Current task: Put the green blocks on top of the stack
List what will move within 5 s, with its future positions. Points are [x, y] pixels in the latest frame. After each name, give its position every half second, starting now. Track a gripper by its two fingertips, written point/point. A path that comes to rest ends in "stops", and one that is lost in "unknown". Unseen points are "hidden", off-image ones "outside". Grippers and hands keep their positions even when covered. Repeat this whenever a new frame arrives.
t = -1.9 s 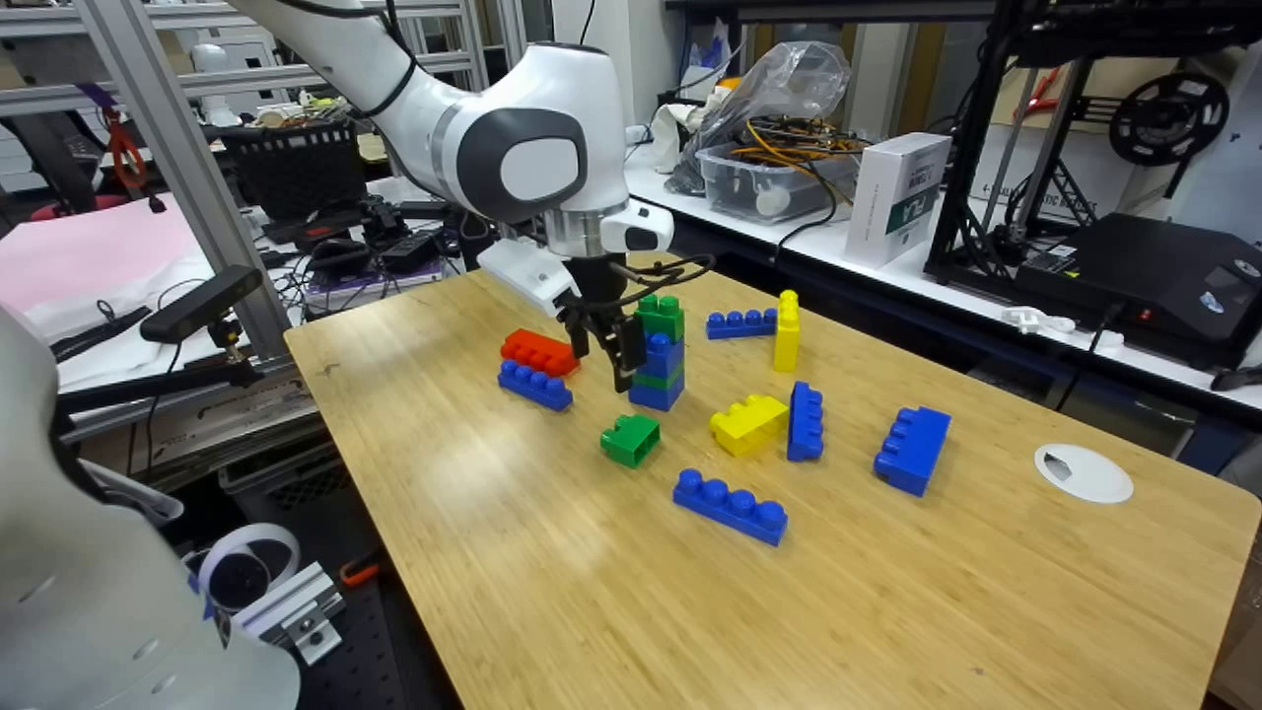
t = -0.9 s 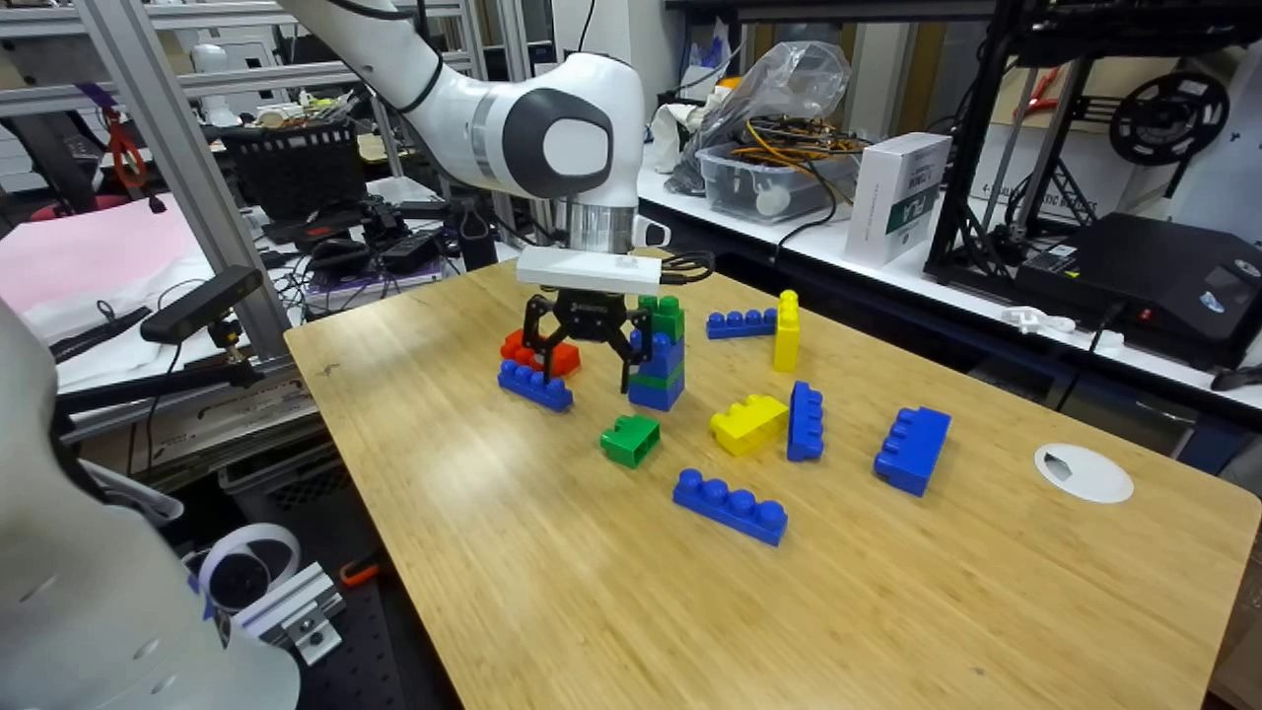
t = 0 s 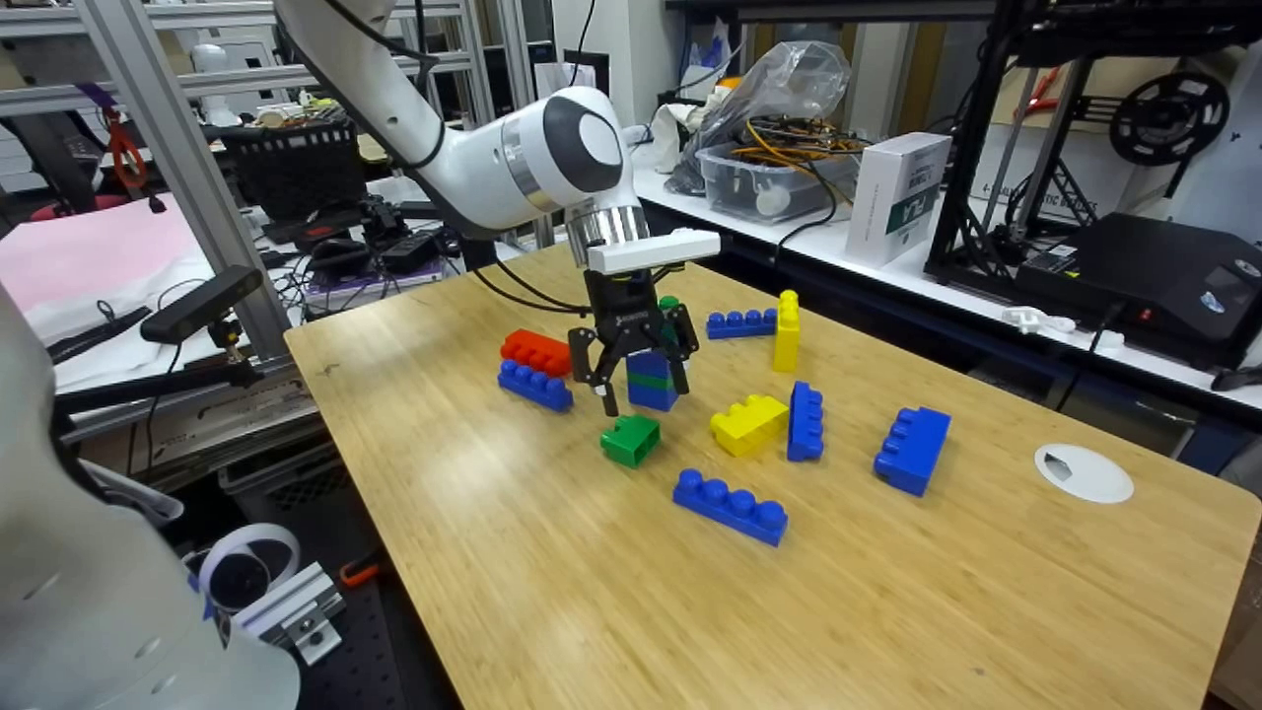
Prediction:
small green block: [631, 440] [631, 440] [631, 440] [631, 440] [631, 440] [631, 440] [633, 440] [633, 440] [625, 422] [615, 400] [605, 379]
gripper: [681, 394]/[617, 415] [678, 372]/[629, 399] [651, 387]/[600, 411] [642, 399]/[592, 425] [649, 405]/[603, 438] [653, 408]/[611, 444] [651, 410]/[610, 447] [648, 416]/[607, 452] [647, 422]/[619, 450] [649, 426]/[610, 449] [631, 372]/[579, 385]

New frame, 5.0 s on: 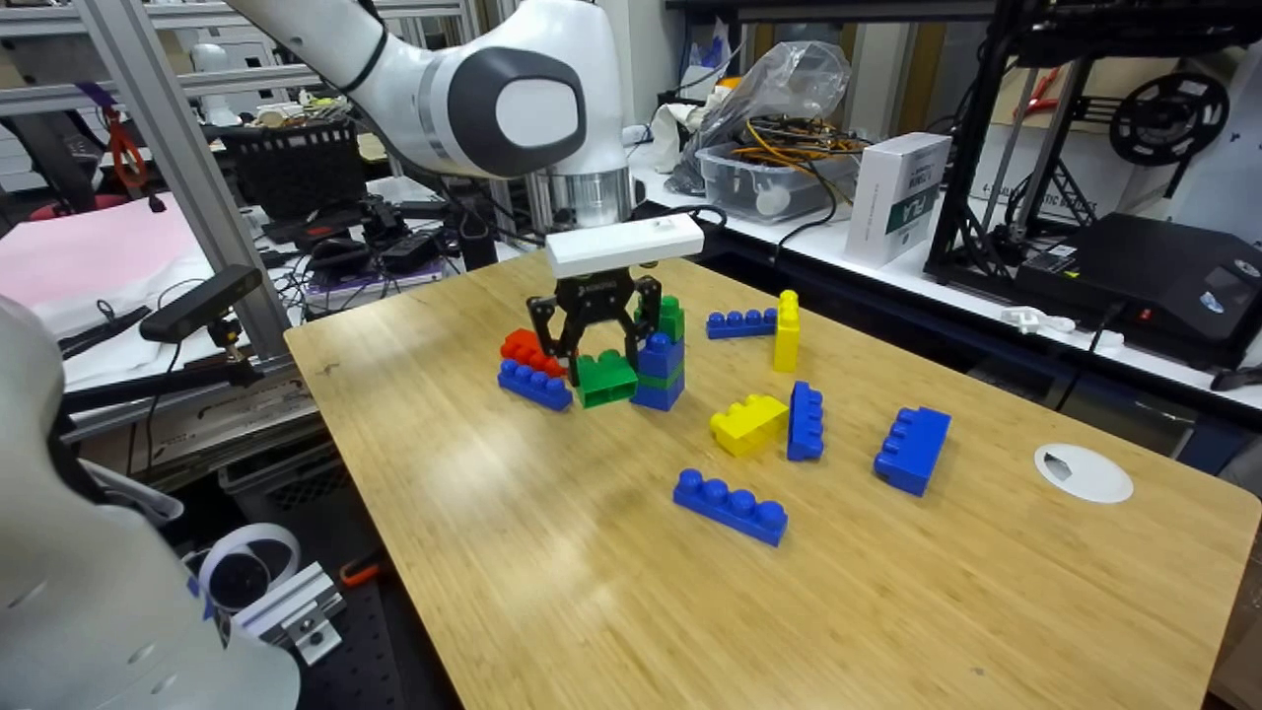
small green block: [605, 379] [577, 330] [565, 315] [575, 310] [594, 288] [604, 291] [615, 300] [628, 299] [646, 312] [653, 316] [657, 318]
gripper: [631, 372]/[579, 385] [605, 331]/[549, 329] [588, 327]/[539, 312] [592, 319]/[552, 301] [610, 291]/[575, 274] [616, 298]/[579, 283] [634, 309]/[592, 295] [648, 306]/[606, 293] [658, 317]/[616, 304] stops

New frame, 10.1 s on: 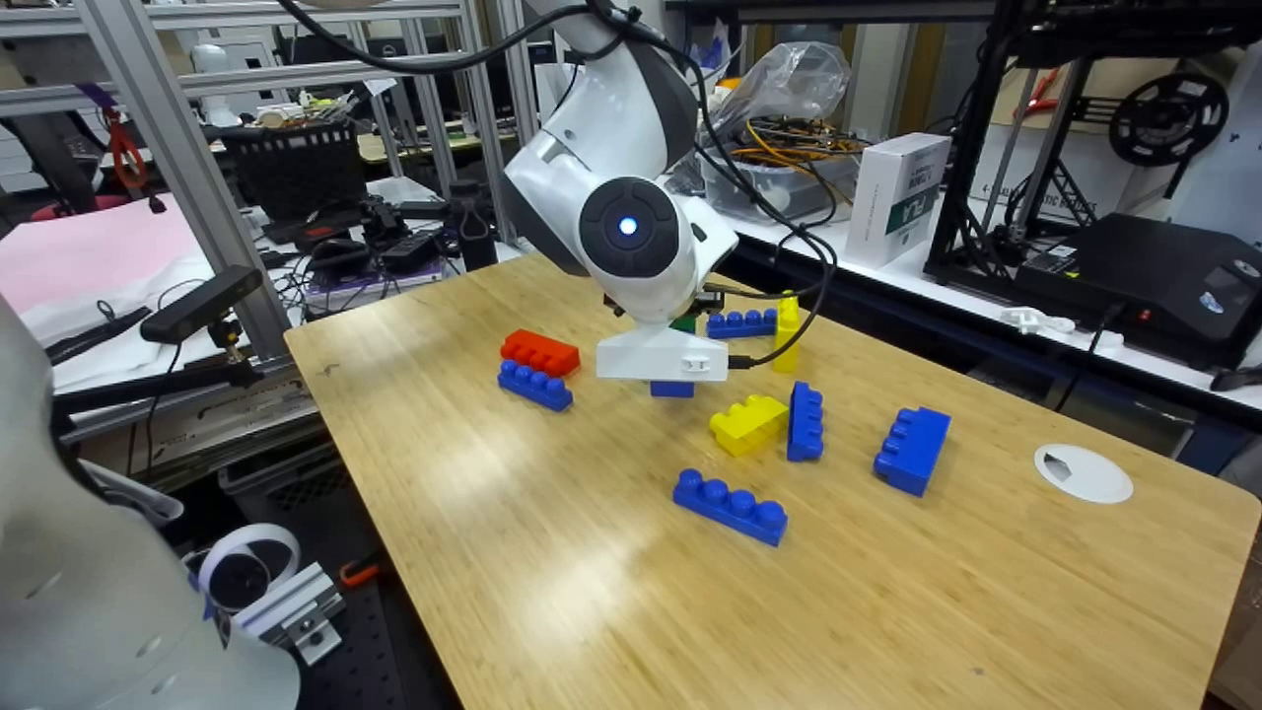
gripper: [690, 311]/[645, 309] [695, 315]/[650, 312] [702, 327]/[656, 321] [699, 326]/[654, 322] [687, 342]/[625, 346] [690, 307]/[628, 321] [665, 293]/[607, 313] [643, 388]/[584, 395] [624, 477]/[564, 469] [620, 485]/[565, 469] [618, 491]/[566, 470]

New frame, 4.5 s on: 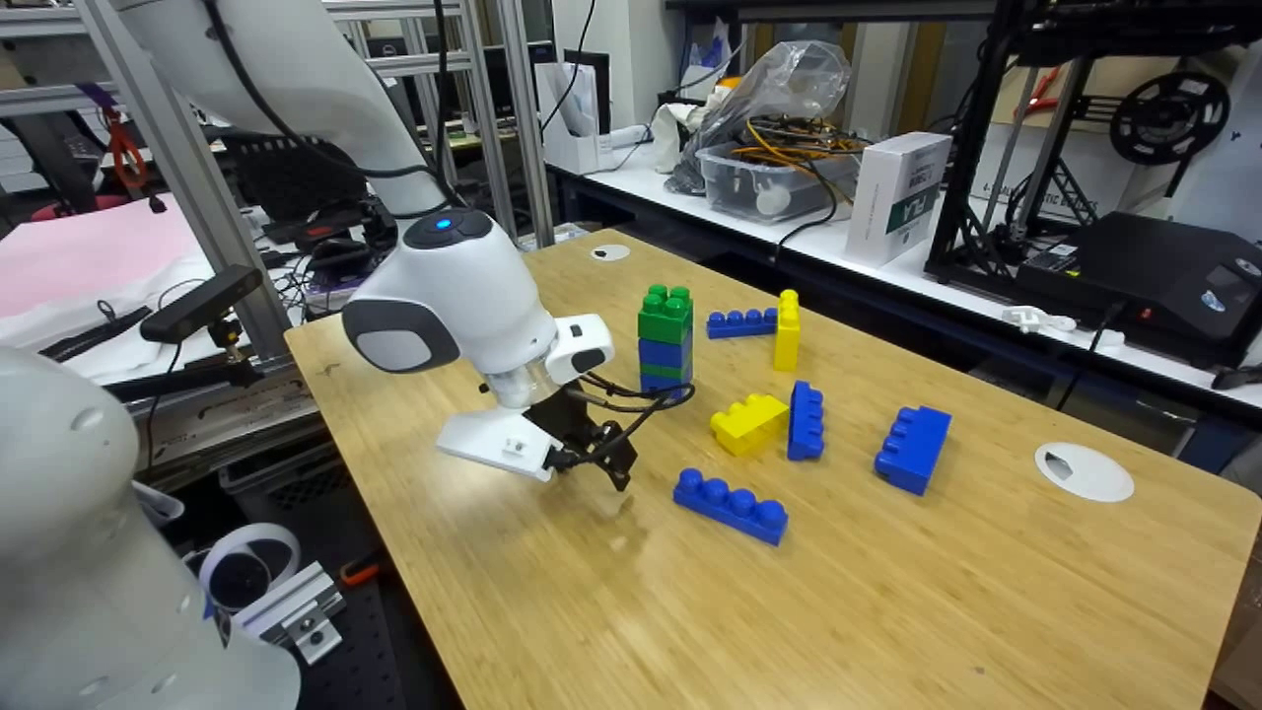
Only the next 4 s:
gripper: [620, 485]/[565, 469] [618, 491]/[566, 470] [643, 454]/[590, 442] [651, 405]/[596, 402] [644, 414]/[587, 413] [642, 416]/[583, 415] [643, 415]/[584, 414] [650, 407]/[591, 408] [665, 382]/[605, 385]

